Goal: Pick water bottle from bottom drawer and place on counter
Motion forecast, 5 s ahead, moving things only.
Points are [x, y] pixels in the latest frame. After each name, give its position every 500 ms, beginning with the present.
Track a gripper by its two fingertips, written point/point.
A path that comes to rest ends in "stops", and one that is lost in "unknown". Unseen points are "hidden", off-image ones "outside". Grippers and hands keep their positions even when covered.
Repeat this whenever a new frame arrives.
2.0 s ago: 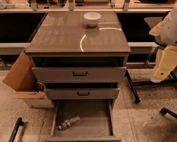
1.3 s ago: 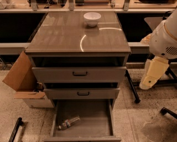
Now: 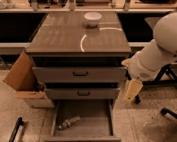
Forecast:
robot gripper: [127, 100]/[122, 63] [114, 111]/[113, 76] [108, 116]/[110, 83] [103, 120]/[103, 87] [97, 123]/[97, 92] [90, 127]/[90, 97] [85, 129]/[85, 100] [85, 130]/[83, 103] [84, 131]/[82, 105] [83, 132]/[80, 107] [82, 132]/[78, 108]

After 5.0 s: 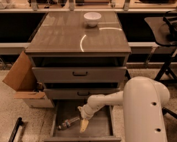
clear plastic water bottle: [69, 123] [69, 123] [69, 123] [69, 123] [69, 123] [69, 123] [69, 123] [70, 124] [72, 122] [75, 118] [83, 115]
robot gripper: [82, 132]/[78, 108] [78, 131]/[73, 108] [75, 132]/[69, 109] [72, 133]/[67, 111] [71, 134]/[67, 112] [71, 134]/[66, 113] [70, 131]/[66, 117] [70, 128]/[67, 119] [71, 126]/[68, 118] [74, 123]/[71, 114] [82, 120]/[78, 110]

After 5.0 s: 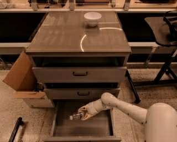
clear plastic water bottle: [83, 115] [84, 114] [86, 111] [90, 110] [93, 105] [95, 97] [97, 90] [100, 79] [101, 75] [102, 66] [105, 47]
robot gripper: [82, 120]/[78, 110] [83, 119]/[79, 110] [85, 117]/[80, 107] [89, 116]/[84, 105] [92, 111]/[87, 99] [94, 104]/[88, 92] [97, 97]/[90, 84] [100, 87]/[93, 73] [100, 83]/[94, 68] [101, 74]/[95, 59] [102, 55]/[99, 39]

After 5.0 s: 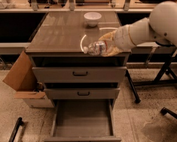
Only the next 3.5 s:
clear plastic water bottle: [105, 47] [100, 37] [98, 31] [97, 28] [98, 29] [99, 29] [100, 33] [100, 31]
robot gripper: [102, 55]/[99, 39] [100, 44]/[97, 29] [97, 38]/[95, 23] [95, 34]/[95, 20] [95, 34]/[96, 21] [95, 34]/[97, 22] [95, 37]/[98, 24] [97, 40]/[105, 18]

